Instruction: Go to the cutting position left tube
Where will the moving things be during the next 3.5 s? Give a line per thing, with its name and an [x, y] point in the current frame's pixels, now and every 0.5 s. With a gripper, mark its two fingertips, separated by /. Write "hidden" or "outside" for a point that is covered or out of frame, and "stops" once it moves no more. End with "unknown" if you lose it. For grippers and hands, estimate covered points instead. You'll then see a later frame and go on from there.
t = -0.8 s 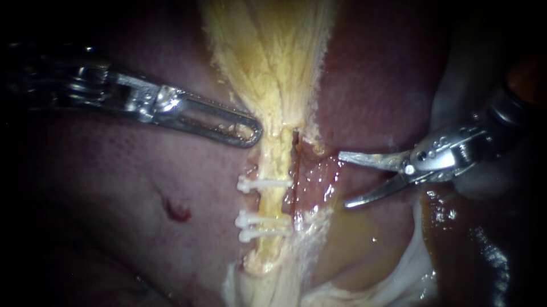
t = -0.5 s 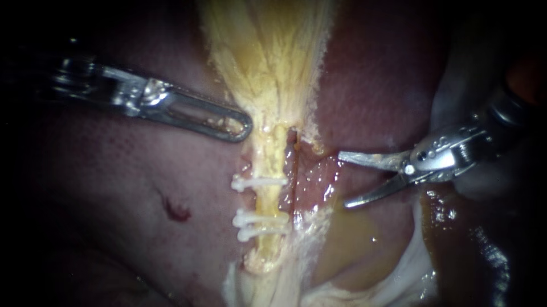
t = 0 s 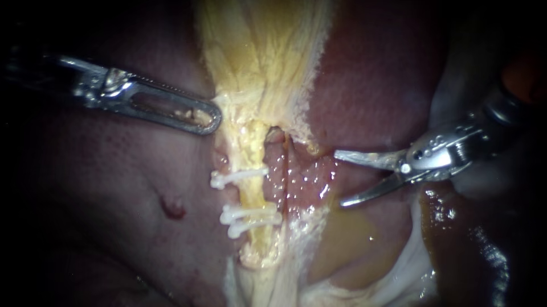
white surgical clip: [247, 212] [250, 214] [252, 214] [251, 214] [247, 215] [241, 215] [239, 219] [238, 224]
white surgical clip: [254, 224] [257, 226] [258, 227] [257, 227] [253, 227] [248, 226] [246, 230] [246, 235]
left gripper: [220, 116]/[218, 122] [228, 119]/[226, 125] [230, 121]/[228, 127] [230, 121]/[228, 127] [233, 120]/[231, 126] stops
right gripper: [335, 154]/[340, 204] [290, 179]/[294, 228] [265, 180]/[259, 228] [256, 182]/[251, 227] [234, 185]/[233, 227] [209, 186]/[211, 226] [196, 191]/[201, 232] [191, 197]/[201, 240]

